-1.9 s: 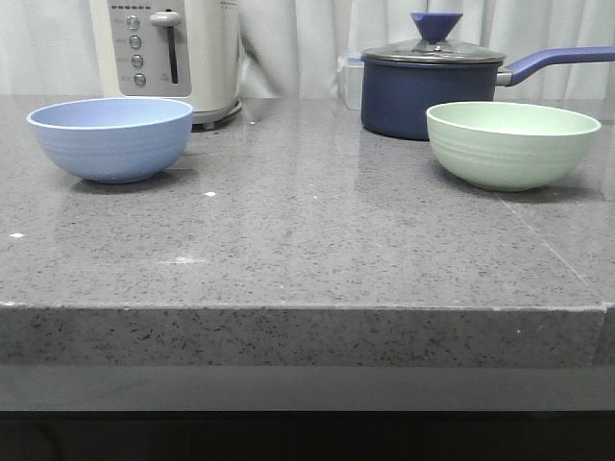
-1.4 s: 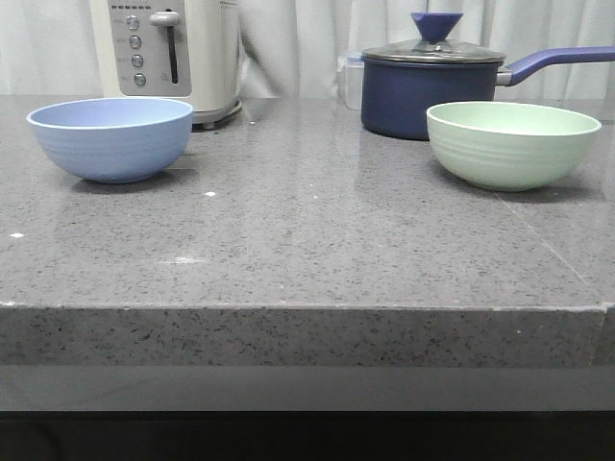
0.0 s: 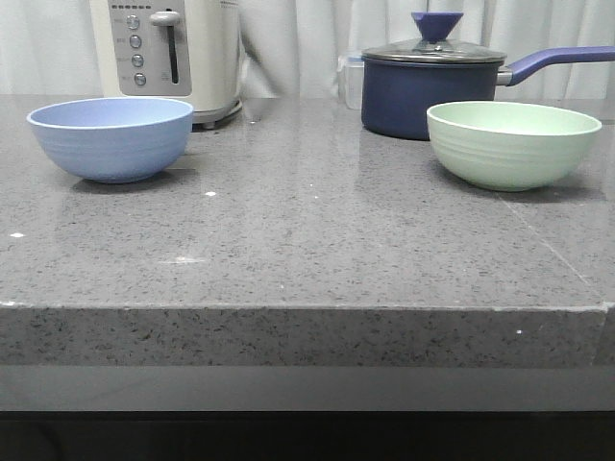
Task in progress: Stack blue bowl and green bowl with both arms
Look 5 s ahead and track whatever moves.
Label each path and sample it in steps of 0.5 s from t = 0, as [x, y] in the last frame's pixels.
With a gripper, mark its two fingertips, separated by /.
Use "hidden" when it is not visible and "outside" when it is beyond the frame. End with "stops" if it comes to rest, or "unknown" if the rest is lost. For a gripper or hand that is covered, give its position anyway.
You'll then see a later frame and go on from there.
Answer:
green bowl: [513, 146] [513, 146] [513, 146] [513, 146] [513, 146] [520, 142] [522, 125] [392, 109] [346, 118] [332, 134] [321, 146]
robot's right gripper: outside outside outside outside [565, 106]/[613, 124] [578, 115]/[593, 120] [584, 102]/[589, 104] [450, 51]/[455, 52] [371, 104]/[375, 104] [359, 101]/[388, 102] outside

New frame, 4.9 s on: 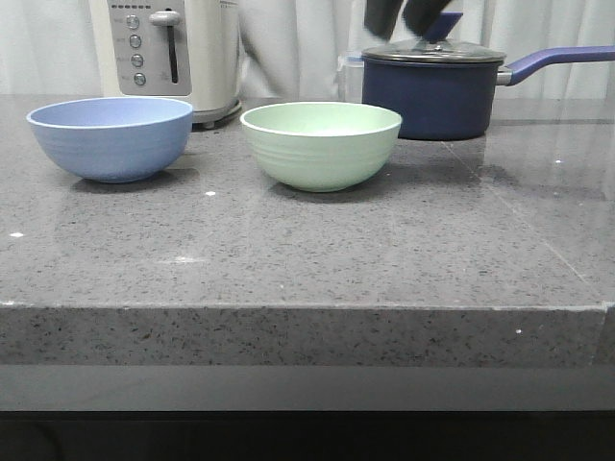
blue bowl: [111, 140] [111, 140] [111, 140] [111, 140] [111, 140] [111, 140] [111, 140] [112, 140] [117, 139] [123, 69] [248, 43]
robot's left gripper: outside outside outside outside outside outside outside [22, 101]/[74, 95] [49, 115]/[68, 112] [53, 59]/[57, 59] outside
robot's right gripper: [373, 12]/[409, 16] outside [478, 64]/[478, 64] [416, 133]/[416, 133] stops

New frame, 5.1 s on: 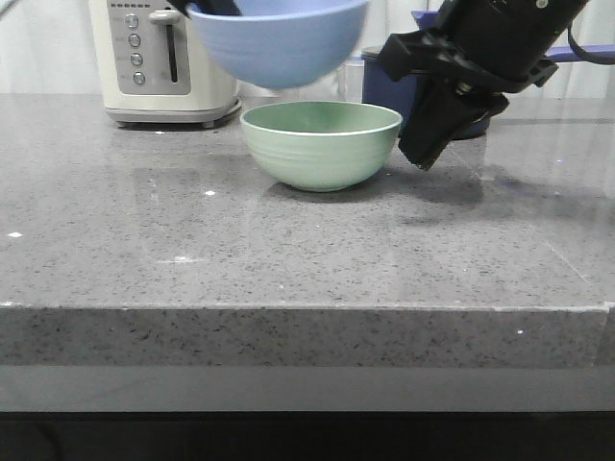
blue bowl: [278, 40] [319, 93] [318, 91] [317, 97] [316, 107] stops
robot's left gripper: [212, 5]/[214, 4] [258, 62]/[261, 62] [257, 61]/[259, 61] [248, 59]/[273, 56] outside outside outside outside outside outside outside
robot's right gripper: [412, 133]/[412, 133] [412, 133]/[412, 133] [412, 133]/[412, 133] [412, 133]/[412, 133] [412, 133]/[412, 133] [412, 133]/[412, 133] [441, 126]/[441, 126] outside outside stops

